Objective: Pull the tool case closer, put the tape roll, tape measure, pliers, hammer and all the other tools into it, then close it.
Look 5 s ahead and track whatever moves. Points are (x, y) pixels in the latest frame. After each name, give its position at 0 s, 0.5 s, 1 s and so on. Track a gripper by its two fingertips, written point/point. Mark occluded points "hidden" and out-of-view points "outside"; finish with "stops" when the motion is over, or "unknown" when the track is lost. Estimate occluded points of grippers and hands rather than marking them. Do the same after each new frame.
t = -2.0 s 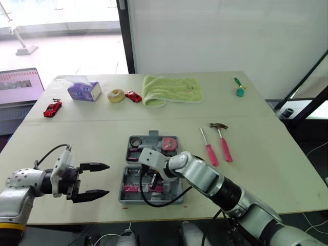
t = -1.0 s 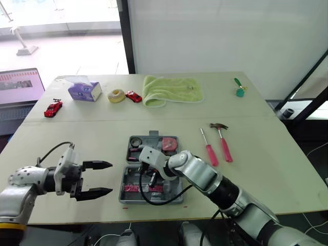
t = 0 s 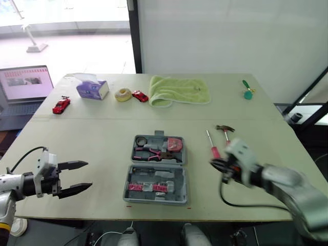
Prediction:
pink-handled hammer: (229, 145) (229, 145) (229, 145) (228, 145) (225, 144) (225, 145) (221, 159) (212, 181) (210, 186) stops
left gripper: (89, 163)/(93, 183) (80, 166)/(87, 185) (91, 163)/(98, 183) (125, 155)/(129, 179) (131, 153)/(136, 178) (129, 152)/(134, 177) (128, 151)/(133, 175) (128, 151)/(132, 175) (128, 151)/(132, 175) (128, 152)/(132, 176) (128, 155)/(130, 180)
right gripper: (212, 159)/(209, 162) (250, 169)/(236, 177) (259, 162)/(240, 171) (236, 137)/(220, 140) (231, 133)/(217, 134) (227, 136)/(219, 136) (219, 147)/(215, 148) (208, 167)/(205, 168) (209, 164)/(202, 165) (213, 155)/(202, 157) (212, 151)/(199, 157)

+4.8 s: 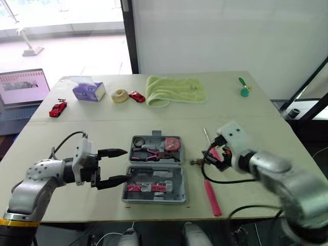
pink-handled hammer: (209, 187) (209, 187) (209, 187) (205, 189) (203, 176) (208, 163) (216, 177) (214, 178) (212, 178) (214, 177) (205, 177)
pink-handled screwdriver: (213, 148) (213, 148) (213, 148) (214, 148) (215, 149) (217, 149) (219, 149) stops
left gripper: (128, 152)/(132, 176) (127, 158)/(128, 185) (129, 157)/(131, 182) (130, 154)/(133, 179) (132, 153)/(135, 177) (134, 152)/(137, 177) (134, 151)/(137, 175) (135, 148)/(138, 172) (135, 146)/(138, 169) (132, 147)/(134, 170) (128, 151)/(129, 174)
right gripper: (215, 150)/(202, 152) (206, 154)/(195, 165) (208, 170)/(195, 170) (203, 173)/(197, 174) (203, 170)/(201, 172) (210, 172)/(209, 175) (217, 185)/(212, 188) (219, 186)/(208, 189) (220, 187)/(205, 189) (219, 187)/(211, 188) (210, 185)/(206, 186)

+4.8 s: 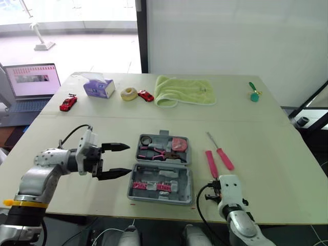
grey tool case: (161, 169) (159, 169) (157, 169) (155, 168) (153, 168) (153, 168) stops
pink-handled hammer: (215, 177) (191, 177) (167, 177) (155, 178) (151, 178) stops
pink-handled screwdriver: (220, 151) (218, 150) (215, 149) (213, 148) stops
left gripper: (131, 148)/(132, 170) (125, 155)/(125, 179) (119, 162)/(117, 188) (116, 165)/(114, 192) (116, 164)/(115, 191) (117, 162)/(115, 189) (117, 161)/(116, 188) (117, 161)/(116, 187) stops
right gripper: (218, 187)/(214, 188) (198, 182)/(195, 184) (177, 177)/(175, 180) (166, 176)/(165, 179) (162, 176)/(161, 179) (161, 177)/(160, 180) (161, 177)/(160, 180) (160, 177)/(159, 180) (157, 175)/(155, 178) (150, 172)/(148, 175) (147, 173)/(145, 175)

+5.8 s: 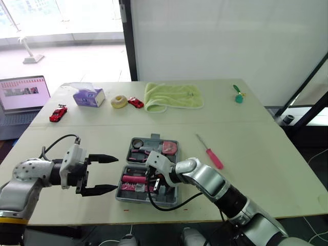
pink-handled screwdriver: (210, 152) (212, 151) (213, 151) (214, 151) (214, 151) (213, 155) (209, 172) (205, 178) (208, 178) (207, 177) (209, 171)
left gripper: (119, 160)/(118, 187) (91, 161)/(96, 182) (70, 163)/(78, 181) (75, 163)/(84, 182) (112, 158)/(117, 181) (116, 159)/(121, 182) (120, 153)/(125, 176) (121, 154)/(126, 177) (122, 157)/(127, 180) stops
right gripper: (148, 177)/(147, 180) (215, 166)/(204, 178) (251, 167)/(235, 183) (250, 165)/(234, 176) (227, 146)/(210, 149) (216, 155)/(212, 156) (210, 172)/(206, 173) (209, 174)/(201, 175) (216, 160)/(202, 165) (208, 166)/(200, 175) (208, 166)/(206, 169)

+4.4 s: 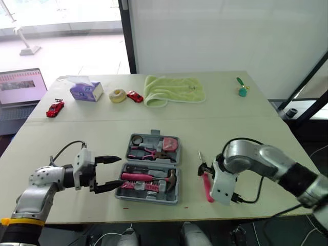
pink-handled screwdriver: (206, 177) (211, 179) (205, 152) (220, 174) (215, 175) (215, 175) (205, 177) (181, 183) (156, 189) (147, 192) (146, 194)
left gripper: (122, 159)/(126, 181) (122, 157)/(128, 180) (123, 156)/(128, 178) (122, 158)/(127, 180) (122, 158)/(126, 180) (122, 157)/(127, 179) (120, 158)/(124, 182) (114, 164)/(115, 189) (108, 170)/(107, 197) (109, 169)/(107, 196) (106, 173)/(103, 200)
right gripper: (207, 165)/(198, 175) (212, 174)/(209, 175) (203, 150)/(201, 156) (218, 173)/(215, 176) (211, 172)/(204, 175) (215, 173)/(209, 174) (207, 176)/(202, 177) (182, 182)/(179, 184) (157, 187)/(156, 191) (148, 191)/(147, 194) (146, 192)/(145, 196)

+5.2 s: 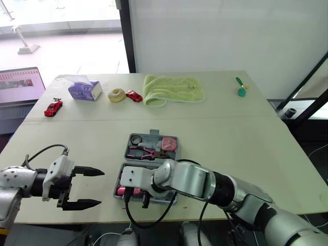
grey tool case: (148, 168) (148, 168) (145, 169) (145, 169) (145, 169) (147, 169) (150, 169) (152, 170) (149, 177) (151, 182) (152, 182)
pink-handled hammer: (148, 178) (147, 178) (145, 179) (145, 179) (145, 179) (147, 179) (149, 178) (152, 180) (148, 188) (150, 193) (151, 193)
pink-handled screwdriver: (146, 194) (145, 195) (141, 196) (141, 196) (141, 196) (143, 195) (146, 195) (148, 196) (147, 207) (149, 213) (149, 212)
left gripper: (105, 174)/(102, 202) (104, 173)/(101, 201) (101, 174)/(98, 201) (100, 173)/(97, 200) (100, 171)/(97, 198) (111, 165)/(110, 178) (122, 160)/(122, 162) (130, 160)/(130, 162) (124, 171)/(124, 173) (126, 176)/(126, 177) (128, 180)/(127, 182)
right gripper: (146, 193)/(145, 196) (144, 193)/(143, 197) (137, 190)/(134, 200) (135, 192)/(134, 195) (136, 191)/(135, 194) (161, 178)/(160, 181) (179, 168)/(178, 170) (173, 168)/(172, 170) (171, 173)/(170, 175) (174, 175)/(173, 177) (182, 171)/(181, 173)

